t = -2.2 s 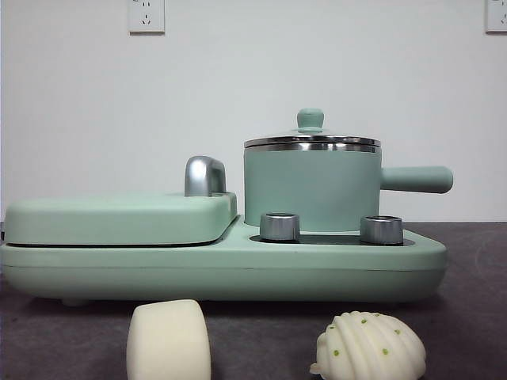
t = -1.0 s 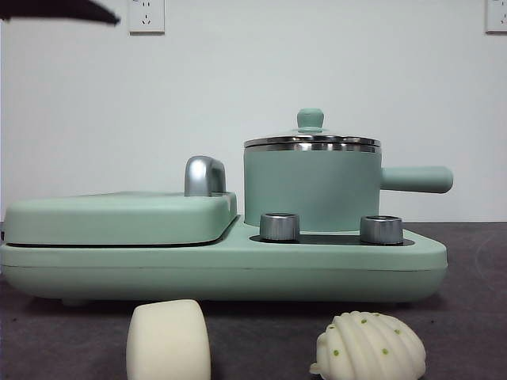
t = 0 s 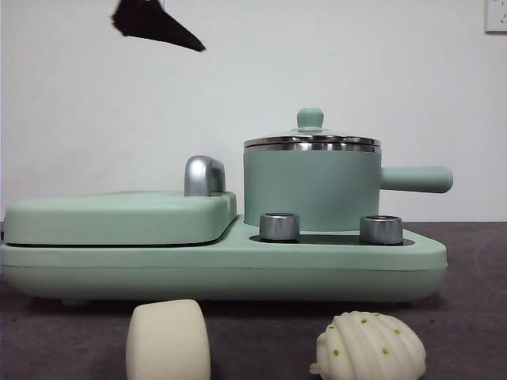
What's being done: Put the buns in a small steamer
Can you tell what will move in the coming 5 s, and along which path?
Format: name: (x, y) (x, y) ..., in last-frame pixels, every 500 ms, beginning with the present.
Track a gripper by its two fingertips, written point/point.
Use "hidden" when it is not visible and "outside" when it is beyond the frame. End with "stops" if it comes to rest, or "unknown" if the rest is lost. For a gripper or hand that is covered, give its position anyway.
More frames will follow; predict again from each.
glass pot lid with green knob: (312, 134) (312, 134) (312, 134) (308, 119) (248, 91) (161, 86) (135, 89) stops
plain white steamed bun: (169, 345) (169, 345) (169, 345) (169, 345) (169, 345) (169, 345) (190, 303) (280, 129) (291, 146) hidden hidden
left gripper: (204, 49)/(247, 0) (250, 87)/(302, 53) (292, 115)/(331, 101) (296, 109)/(318, 105) (239, 77)/(259, 73) (154, 71)/(174, 69) (129, 74)/(149, 73) stops
right gripper: outside outside outside outside outside (240, 128)/(314, 162) (147, 320)/(250, 302) (274, 129)/(294, 121) (284, 148)/(306, 144) (266, 129)/(335, 137) (291, 61)/(370, 90)

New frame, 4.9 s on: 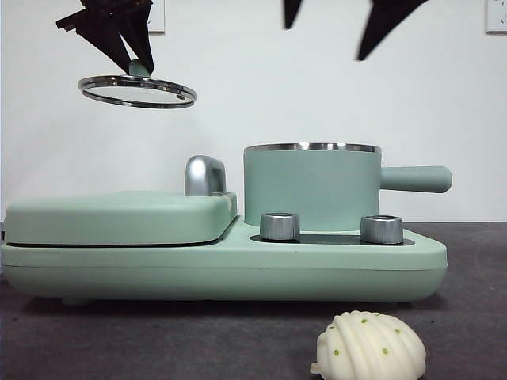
glass pot lid with green knob: (138, 88) (139, 88) (139, 88) (139, 88) (139, 88) (141, 88) (161, 86) (241, 73) (307, 69) (315, 100) (311, 121)
ridged bun with green specks: (370, 350) (370, 350) (362, 334) (331, 230) (323, 78) hidden hidden hidden hidden hidden hidden
left gripper: (131, 74)/(151, 73) (132, 74)/(152, 72) (132, 74)/(152, 72) (132, 74)/(152, 72) (132, 74)/(152, 72) (134, 73)/(154, 72) (152, 69)/(174, 69) (227, 52)/(252, 52) (291, 49)/(319, 46) (301, 84)/(327, 80) (300, 109)/(323, 105)
right gripper: (288, 28)/(360, 59) (302, 190)/(410, 211) (303, 348)/(396, 324) (310, 232)/(356, 217) (312, 101)/(343, 98) (323, 120)/(367, 125) (335, 60)/(398, 71) outside outside outside outside

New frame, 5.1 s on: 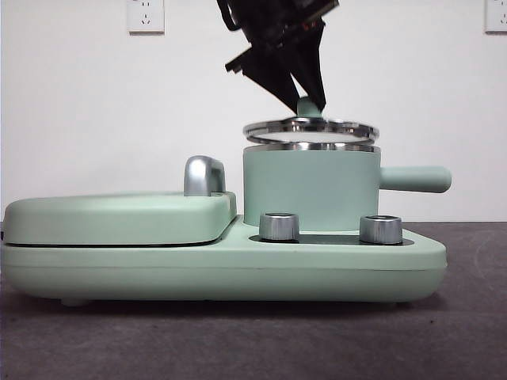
left gripper: (299, 114)/(322, 110) (299, 127)/(323, 123) (262, 130)/(326, 107) (147, 20)/(189, 0) (67, 0)/(91, 0) outside outside outside outside outside outside

